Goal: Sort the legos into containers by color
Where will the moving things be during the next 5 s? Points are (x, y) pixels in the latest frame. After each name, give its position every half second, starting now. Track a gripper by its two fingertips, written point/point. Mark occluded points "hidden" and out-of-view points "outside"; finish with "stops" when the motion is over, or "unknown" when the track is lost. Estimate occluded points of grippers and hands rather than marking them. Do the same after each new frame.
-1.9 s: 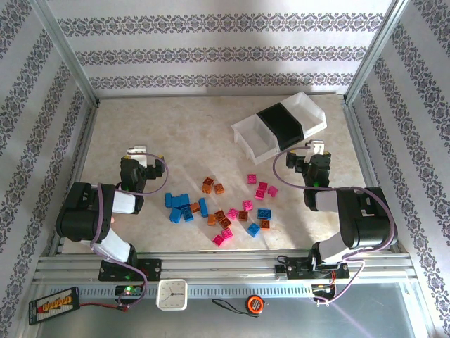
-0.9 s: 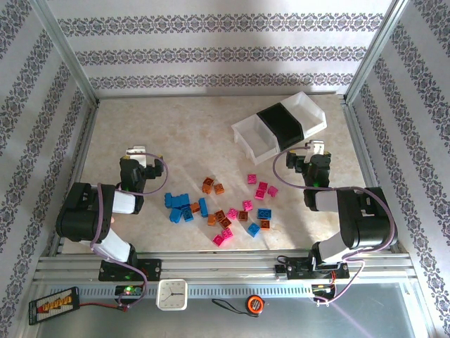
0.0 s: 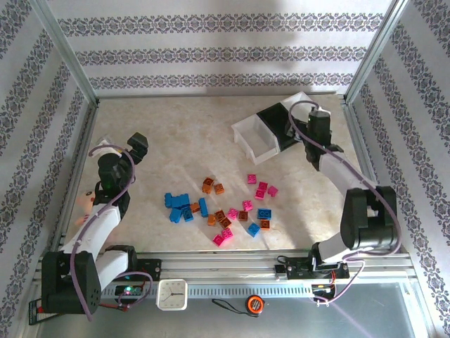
white and black three-compartment tray: (279, 127) (279, 127) (275, 127) (259, 126) (242, 135) (225, 144) stops
robot's left gripper: (123, 148)/(139, 134) (142, 146)/(154, 138) (147, 155)/(159, 147) (151, 157)/(163, 150) (152, 158)/(164, 151) (153, 159)/(166, 152) (154, 160)/(169, 152) (160, 166)/(174, 158) (163, 166)/(177, 157) stops
robot's right gripper: (294, 123)/(317, 131) (281, 112)/(301, 116) (284, 116)/(298, 118) (269, 123)/(272, 124) (242, 137)/(245, 137) (238, 140)/(241, 140) (236, 151)/(251, 151) (262, 177)/(278, 176) (266, 190)/(280, 189) (271, 190)/(282, 190) (271, 188)/(279, 188)

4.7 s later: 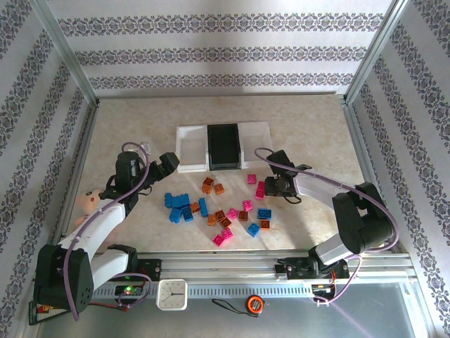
blue lego brick: (168, 200) (168, 200) (168, 200) (168, 198) (168, 193) (172, 183) (193, 156) (193, 148) stops
robot's left gripper: (164, 167)/(178, 158) (163, 168)/(178, 160) (155, 177)/(170, 169) (165, 197)/(175, 192) (167, 195)/(172, 193) (171, 160)/(176, 158) (190, 138)/(196, 136) (177, 125)/(194, 119) (144, 156)/(167, 148) (144, 165)/(166, 157) (149, 173)/(170, 165)
robot's right gripper: (270, 190)/(282, 190) (264, 171)/(271, 171) (248, 144)/(257, 144) (251, 147)/(266, 148) (253, 152)/(268, 153) (258, 158)/(273, 160) (261, 169)/(276, 171) (257, 179)/(273, 179) (253, 193)/(267, 194) (256, 193)/(263, 193) (251, 141)/(257, 142)

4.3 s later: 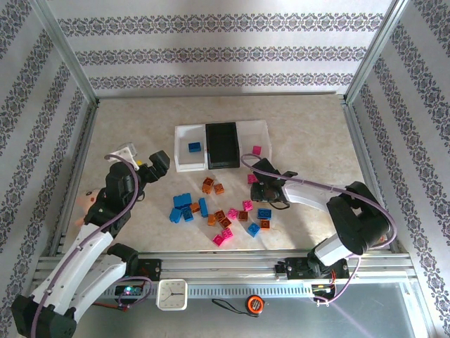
orange lego brick: (219, 189) (219, 189) (219, 189) (219, 189) hidden hidden hidden hidden hidden (221, 150) (221, 150)
robot's left gripper: (142, 161)/(163, 153) (147, 171)/(168, 164) (153, 183)/(174, 176) (155, 187)/(177, 180) (155, 188)/(176, 181) (155, 189)/(176, 182) (155, 189)/(176, 182) (158, 191)/(178, 185) (167, 191)/(185, 187) (195, 187)/(211, 191) (200, 188)/(212, 192)
robot's right gripper: (256, 195)/(264, 195) (253, 160)/(260, 161) (246, 139)/(258, 140) (237, 156)/(256, 156) (215, 199)/(230, 192) (216, 193)/(227, 187) (220, 185)/(226, 182) (217, 148)/(222, 147) (215, 144)/(230, 144) (234, 157)/(251, 156) (243, 158)/(261, 159)

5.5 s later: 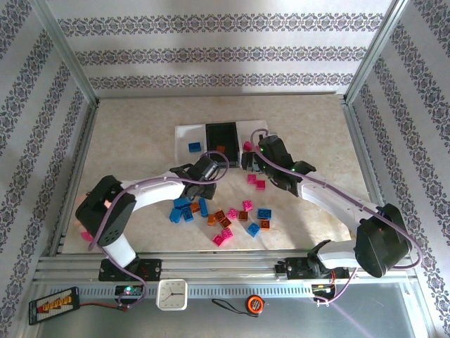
pink lego brick: (261, 184) (261, 184) (261, 184) hidden hidden hidden hidden hidden (257, 155) hidden hidden
robot's left gripper: (204, 187)/(210, 189) (216, 147)/(223, 148) (216, 140)/(229, 140) (193, 155)/(215, 155) (171, 181)/(193, 179) (163, 183)/(186, 180) (159, 184)/(182, 181) (156, 186)/(180, 183) (163, 192)/(185, 191) (169, 195)/(187, 195) (164, 215)/(182, 215)
robot's right gripper: (247, 157)/(265, 158) (251, 165)/(269, 166) (255, 172)/(274, 174) (258, 184)/(277, 185) (254, 185)/(268, 185) (258, 187)/(265, 187) (251, 160)/(258, 160) (246, 142)/(254, 143) (242, 144)/(258, 145) (246, 151)/(263, 152) (248, 156)/(264, 157)

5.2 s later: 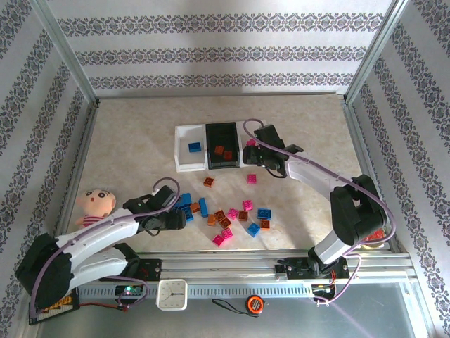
pink lego brick: (252, 179) (252, 179) (252, 179) (252, 179) (252, 179) hidden hidden hidden hidden hidden (246, 153)
robot's left gripper: (163, 222)/(180, 221) (175, 213)/(184, 214) (176, 191)/(183, 191) (183, 151)/(190, 150) (179, 139)/(199, 136) (170, 176)/(191, 171) (162, 185)/(183, 179) (159, 187)/(179, 181) (157, 189)/(178, 183) (155, 193)/(176, 187) (154, 193)/(176, 187)
robot's right gripper: (248, 155)/(265, 156) (251, 155)/(268, 157) (253, 157)/(270, 159) (255, 163)/(272, 165) (252, 173)/(270, 174) (249, 184)/(267, 185) (246, 176)/(258, 177) (248, 172)/(254, 172) (248, 140)/(254, 140) (244, 140)/(259, 141) (251, 171)/(270, 171)

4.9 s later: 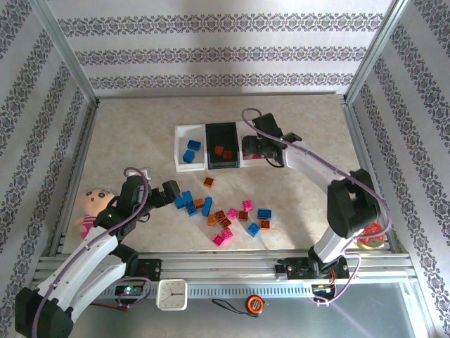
blue lego brick: (264, 213) (264, 213) hidden hidden hidden hidden (188, 149) stops
robot's left gripper: (154, 193)/(176, 186) (154, 196)/(176, 189) (154, 198)/(176, 191) (154, 198)/(175, 191) (152, 198)/(174, 191) (152, 199)/(173, 191) (157, 202)/(177, 195) (169, 204)/(184, 200) (171, 200)/(182, 197) (163, 200)/(178, 197) (168, 198)/(181, 195)
robot's right gripper: (247, 146)/(265, 147) (255, 202)/(276, 202) (255, 212)/(274, 213) (258, 208)/(268, 208) (217, 160)/(227, 158) (184, 141)/(194, 139) (180, 143)/(198, 139) (206, 153)/(225, 150) (216, 158)/(235, 155) (221, 158)/(240, 156) (223, 159)/(242, 158)

